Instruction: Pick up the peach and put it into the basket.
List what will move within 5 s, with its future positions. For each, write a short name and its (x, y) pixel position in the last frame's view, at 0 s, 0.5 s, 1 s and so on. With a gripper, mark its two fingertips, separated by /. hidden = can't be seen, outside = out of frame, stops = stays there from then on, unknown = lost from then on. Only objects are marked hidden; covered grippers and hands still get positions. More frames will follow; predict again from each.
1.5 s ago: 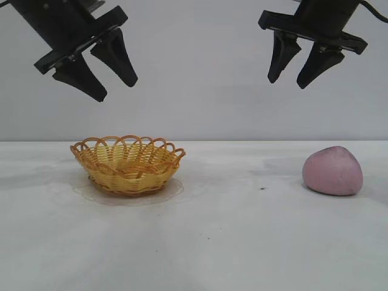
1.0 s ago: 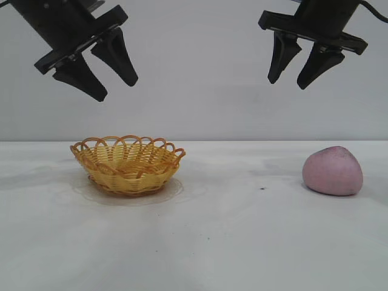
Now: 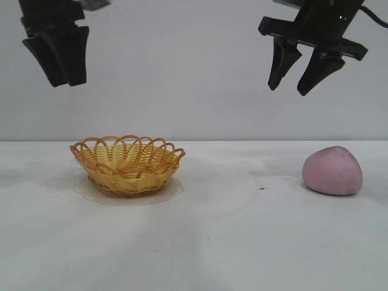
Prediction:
yellow wicker basket: (128, 165) (128, 165) (128, 165) (130, 142) (136, 161) (173, 116) (198, 122) (212, 145) (207, 166) stops
robot's left gripper: (65, 87)/(75, 87) (95, 119)/(104, 121) (100, 151)/(109, 154) (113, 161)/(120, 163) (114, 153)/(116, 154) (132, 102)/(132, 102) (137, 118)/(137, 118) (157, 149)/(157, 149) (150, 168)/(154, 166) (124, 166)/(153, 157) (57, 98)/(78, 104)
robot's right gripper: (275, 92)/(293, 96) (276, 101)/(294, 105) (275, 101)/(294, 105) (275, 100)/(293, 104) (275, 100)/(294, 104) (277, 101)/(295, 104) (277, 97)/(295, 100) stops

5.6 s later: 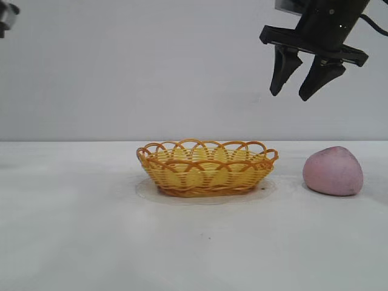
robot's right gripper: (276, 98)/(294, 101) (277, 98)/(295, 102) (277, 99)/(295, 103) (277, 100)/(295, 104) (280, 101)/(298, 104) (282, 97)/(300, 100) (283, 96)/(301, 98) (284, 96)/(302, 99) (287, 98)/(304, 100) (301, 87)/(319, 89) (321, 92)/(342, 96)

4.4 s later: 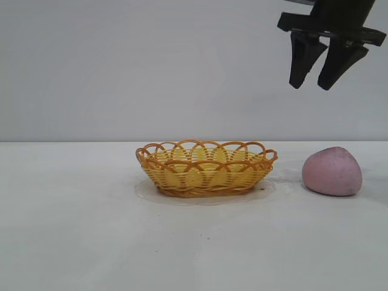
pink peach: (333, 171) (333, 171) (333, 171) (333, 171) (335, 170) (313, 111) (239, 105) (210, 144) (207, 160) stops
robot's right gripper: (298, 90)/(316, 92) (318, 91)/(338, 95) (313, 103)/(335, 108) (323, 154)/(346, 156) (340, 170)/(340, 170) (316, 110)/(316, 110) (239, 95)/(239, 95) (207, 139)/(207, 139) (196, 144)/(216, 145) (219, 130)/(239, 129) (296, 119)/(317, 119)

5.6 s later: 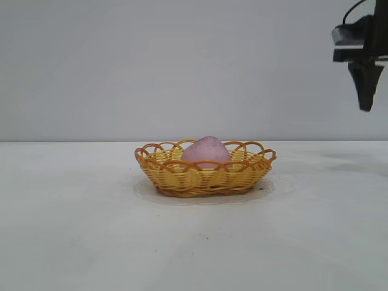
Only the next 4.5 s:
robot's right gripper: (371, 112)/outside outside outside stops

